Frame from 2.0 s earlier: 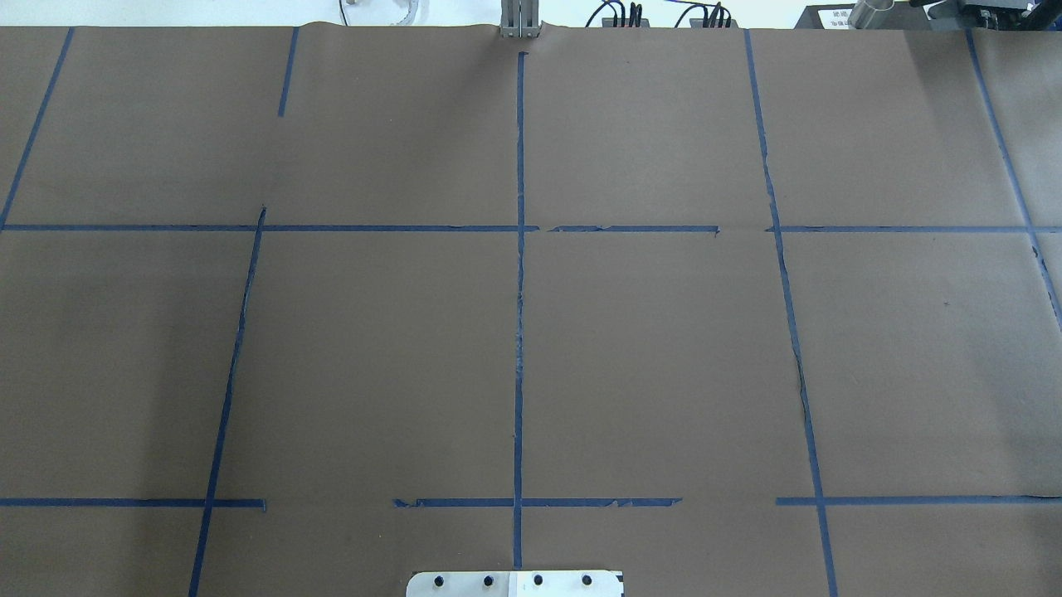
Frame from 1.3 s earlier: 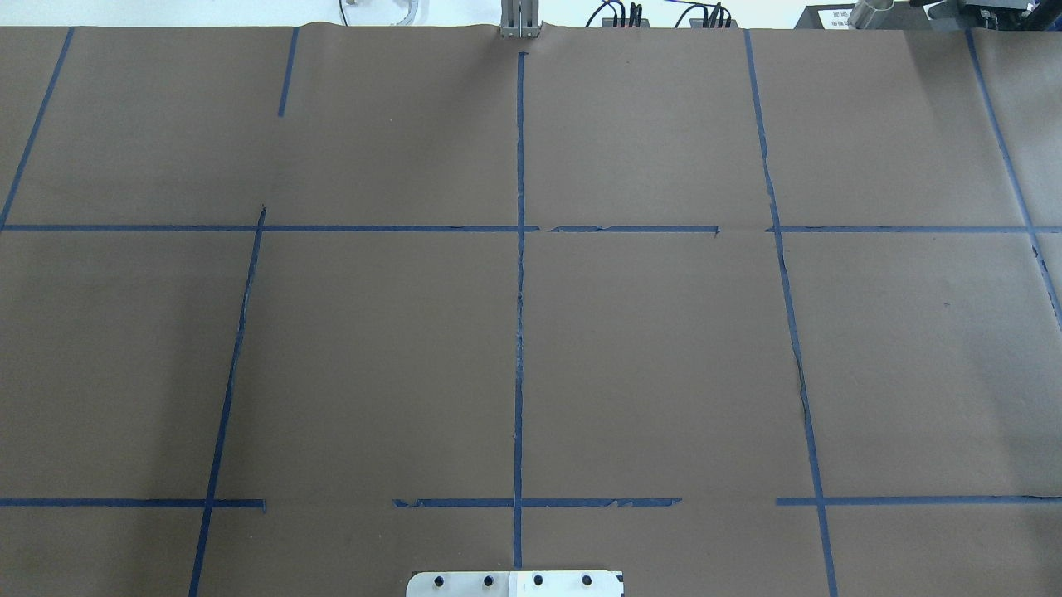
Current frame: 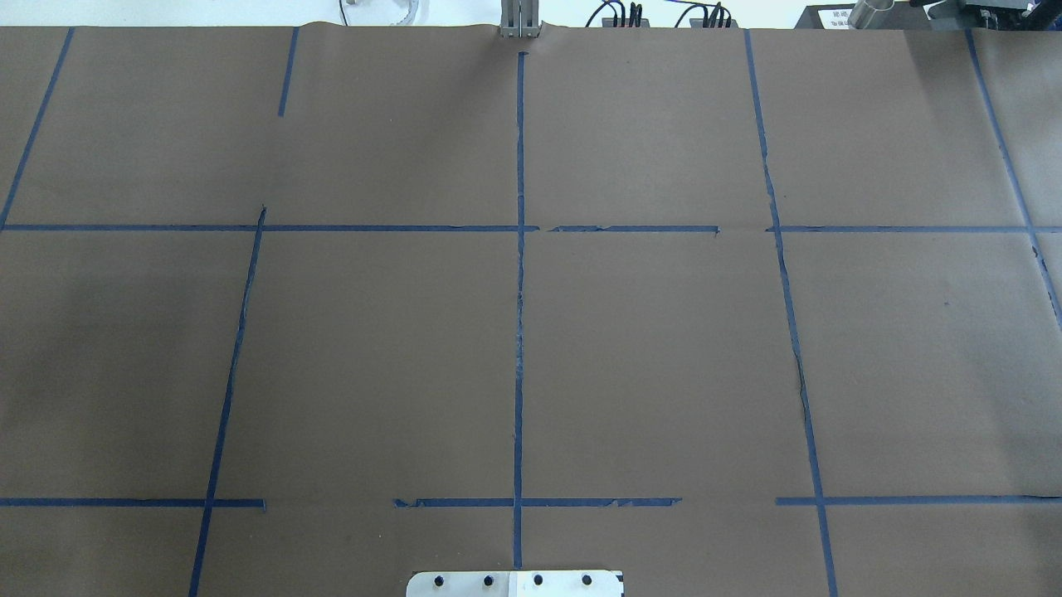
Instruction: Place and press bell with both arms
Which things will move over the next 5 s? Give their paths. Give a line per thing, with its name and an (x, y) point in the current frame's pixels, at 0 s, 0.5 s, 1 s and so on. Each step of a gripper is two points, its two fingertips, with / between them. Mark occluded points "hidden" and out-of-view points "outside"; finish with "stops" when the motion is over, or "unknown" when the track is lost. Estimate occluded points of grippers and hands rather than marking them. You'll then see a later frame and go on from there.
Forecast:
light blue call bell: hidden hidden hidden hidden hidden hidden hidden hidden hidden (134, 306) (285, 252)
robot's left gripper: outside outside outside outside outside outside outside outside outside/(35, 395) (118, 303)/(164, 304) (268, 256)/(317, 252)

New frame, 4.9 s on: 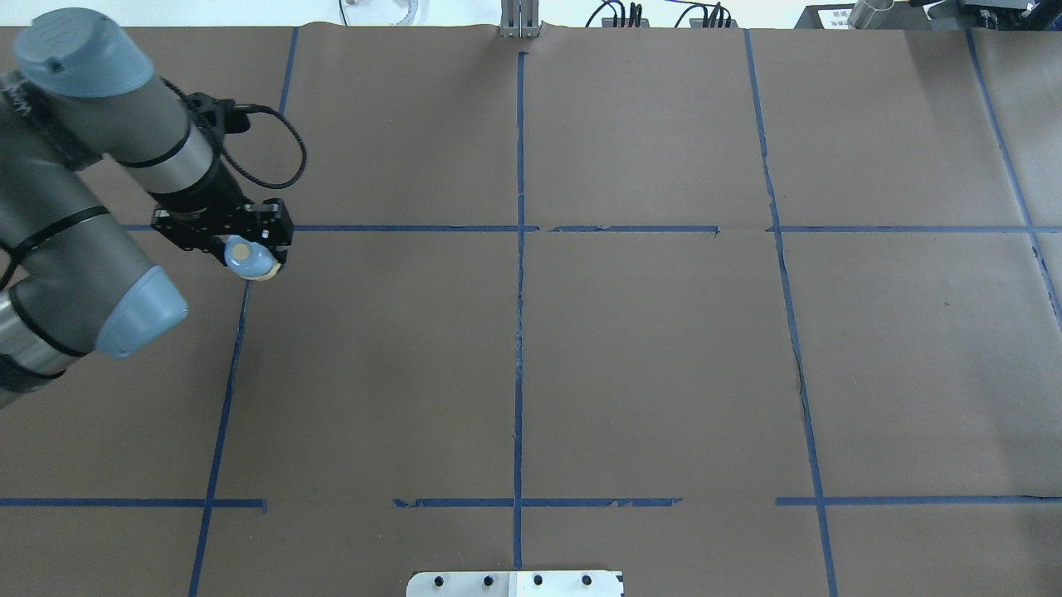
light blue call bell: (252, 257) (398, 237) (455, 237) (511, 237) stops
robot's left gripper: (235, 260)/(283, 257) (389, 240)/(435, 232) (483, 230)/(524, 220) (502, 242)/(541, 231) (491, 233)/(546, 219) (473, 189)/(531, 173) (379, 173)/(441, 165) (171, 164)/(236, 170) outside outside outside
robot's right gripper: outside outside outside outside outside outside outside outside (962, 221)/(1022, 212) (759, 217)/(818, 204) (610, 221)/(671, 211)

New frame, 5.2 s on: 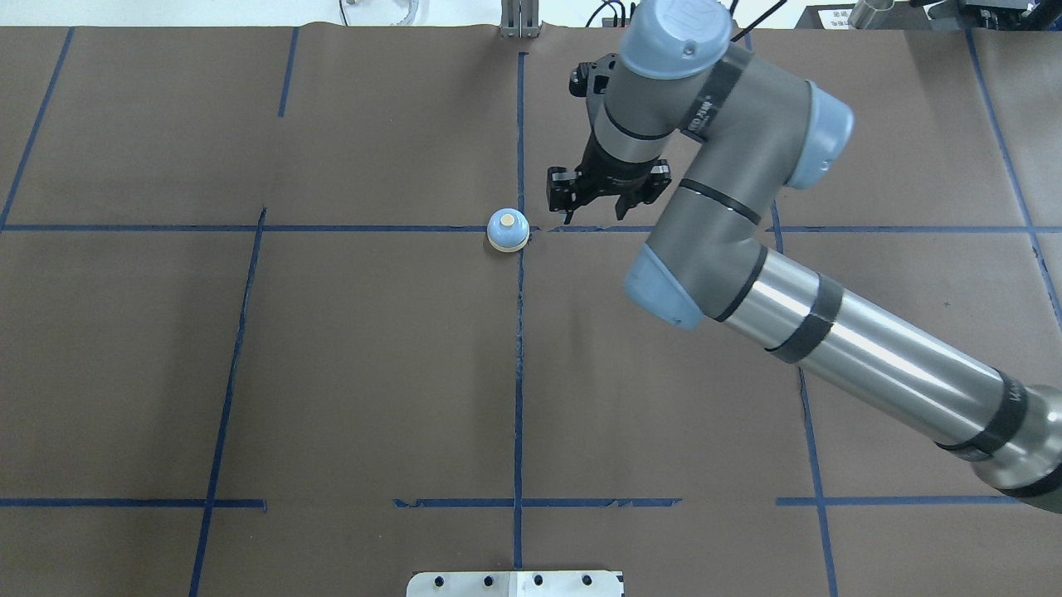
robot's right gripper: (563, 218)/(617, 213) (508, 219)/(510, 219) (509, 215)/(509, 215) (506, 212)/(506, 212) (504, 213)/(504, 213) (506, 224)/(506, 224) (490, 206)/(490, 206) (492, 170)/(519, 171) (613, 154)/(674, 146) (840, 163)/(896, 139) outside

